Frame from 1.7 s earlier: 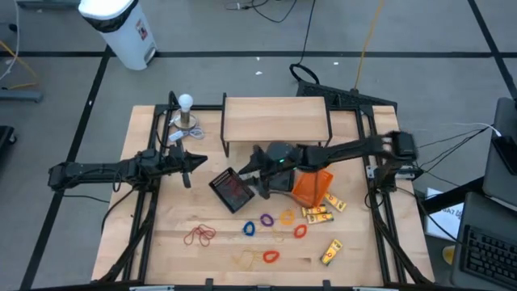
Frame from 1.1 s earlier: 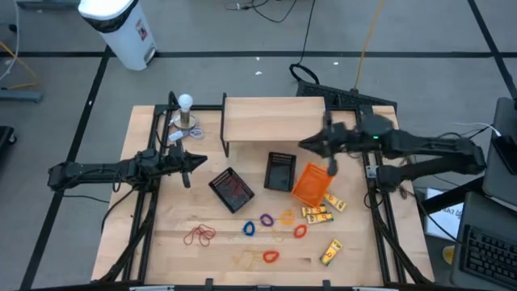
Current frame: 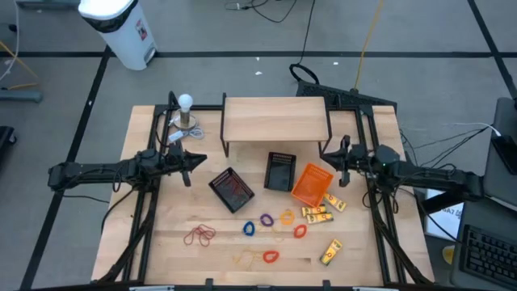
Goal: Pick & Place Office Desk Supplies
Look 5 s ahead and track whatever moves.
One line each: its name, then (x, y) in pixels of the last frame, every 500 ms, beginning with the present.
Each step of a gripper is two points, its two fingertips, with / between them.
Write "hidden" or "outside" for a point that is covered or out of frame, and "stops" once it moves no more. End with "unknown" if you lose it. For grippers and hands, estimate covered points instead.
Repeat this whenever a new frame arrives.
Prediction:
robot's left gripper: (207, 156)/(207, 157) (207, 156)/(207, 157) (206, 155)/(206, 155) (224, 155)/(224, 156) (260, 186)/(260, 190) (270, 213)/(269, 226) (268, 215)/(268, 228) (265, 215)/(264, 227) (265, 216)/(264, 228) (267, 217)/(266, 227) (268, 212)/(269, 219)

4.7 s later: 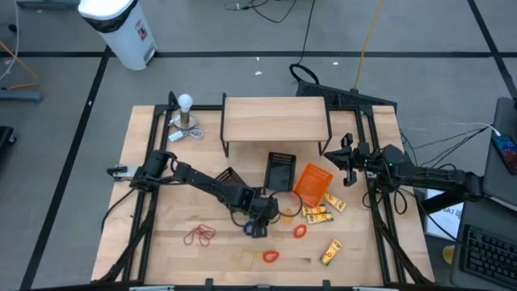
purple hair tie: hidden hidden hidden (274, 200) (261, 191) (240, 177) (219, 163) (212, 158) (222, 141) (261, 146) (279, 160)
robot's left gripper: (268, 213)/(268, 221) (268, 213)/(268, 220) (269, 218)/(269, 219) (278, 214)/(278, 215) (253, 181)/(253, 181) (220, 158)/(220, 158) (212, 160)/(212, 160) (214, 162)/(214, 162) (223, 143)/(223, 143) (261, 150)/(261, 151) (276, 168)/(276, 168)

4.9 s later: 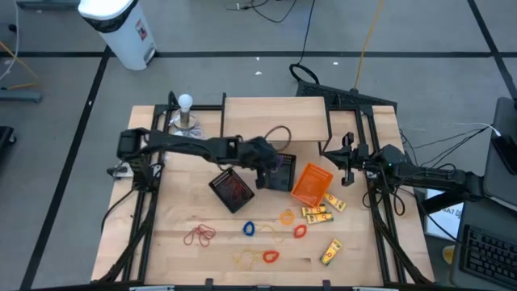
purple hair tie: (279, 160) hidden hidden hidden hidden hidden (279, 182) stops
robot's left gripper: (275, 165)/(275, 165) (281, 174)/(281, 175) (280, 175)/(280, 175) (278, 176)/(278, 176) (279, 178)/(279, 179) (280, 170)/(280, 181) (253, 151)/(253, 152) (213, 138)/(213, 139) (206, 148)/(206, 148) (200, 154)/(200, 154) (206, 160)/(206, 160)

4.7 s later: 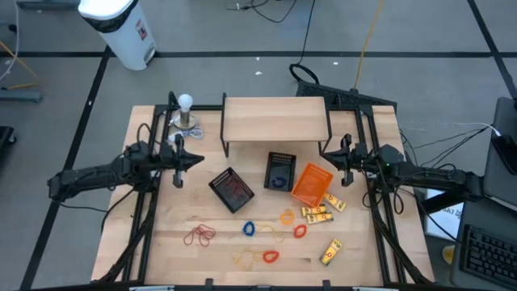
small yellow box: (334, 201) (334, 201) (334, 201) hidden hidden hidden hidden (334, 200) (331, 197) (332, 184) (339, 172)
robot's right gripper: (322, 156)/(322, 155) (331, 151)/(331, 151) (335, 158)/(335, 158) (342, 182)/(345, 175) (334, 205)/(340, 194) (332, 209)/(338, 197) (335, 208)/(340, 199) (335, 205)/(337, 202) (337, 208)/(337, 205) (332, 189)/(331, 186) (341, 176)/(340, 172)

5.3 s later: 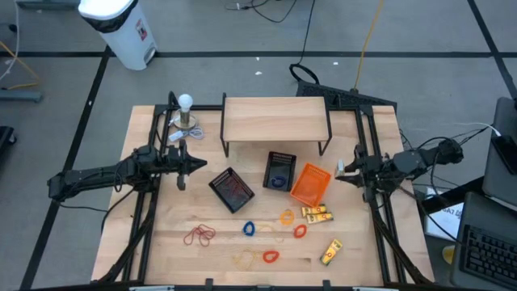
small yellow box: (339, 170) (334, 175) (331, 166) (326, 162) (319, 170) (313, 175) hidden hidden hidden (314, 188) hidden
robot's right gripper: (339, 175)/(338, 171) (332, 180)/(331, 177) (333, 169)/(333, 165) (327, 168)/(328, 165) (323, 175)/(324, 171) (315, 182)/(316, 178) (315, 185)/(317, 182) (316, 188)/(318, 185) (316, 193)/(319, 186) (318, 192)/(322, 182) (312, 177)/(314, 173)

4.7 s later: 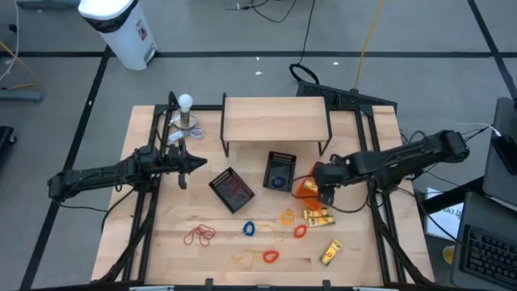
robot's right gripper: (316, 187)/(320, 178) (311, 181)/(312, 180) (313, 186)/(313, 186) (313, 187)/(313, 187) (313, 184)/(313, 184) (314, 175)/(314, 175) (333, 168)/(333, 168) (331, 170)/(331, 170) (328, 173)/(328, 173) (327, 174)/(327, 174) (325, 169)/(325, 169)

